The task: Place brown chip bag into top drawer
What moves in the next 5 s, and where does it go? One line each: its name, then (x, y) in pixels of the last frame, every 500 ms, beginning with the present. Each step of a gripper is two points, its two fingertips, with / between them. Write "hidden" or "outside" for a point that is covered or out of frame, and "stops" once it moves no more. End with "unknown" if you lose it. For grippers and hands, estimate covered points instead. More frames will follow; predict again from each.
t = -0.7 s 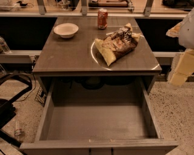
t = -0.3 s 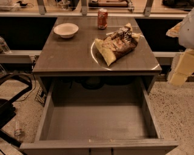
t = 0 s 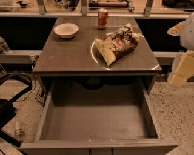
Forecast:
brown chip bag: (118, 44) (118, 44) (118, 44) (118, 44) (118, 44) (118, 44) (118, 45) (120, 46) (121, 45) (121, 44) (120, 39)
robot gripper with yellow fingers: (168, 32)/(172, 88) (141, 10)/(148, 67) (125, 4)/(135, 58) (112, 6)/(128, 55) (104, 17)/(122, 56) (101, 30)/(121, 59) (103, 38)/(124, 62) (110, 43)/(123, 60) (113, 46)/(122, 59) (114, 45)/(121, 57) (113, 41)/(120, 53)

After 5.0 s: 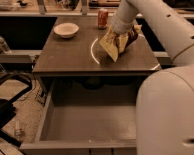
brown chip bag: (120, 39) (124, 39) (129, 38) (135, 54) (132, 63) (128, 71) (124, 79) (114, 102) (110, 111) (108, 114) (107, 114)
robot gripper with yellow fingers: (113, 41)/(120, 53) (116, 42)/(123, 55) (118, 44)/(126, 58) (124, 61)/(132, 76) (122, 71)/(131, 87) (119, 79)/(127, 94) (116, 87)/(124, 101) (108, 108)/(114, 120) (103, 117)/(109, 128) (100, 118)/(106, 130) (96, 111)/(104, 127)

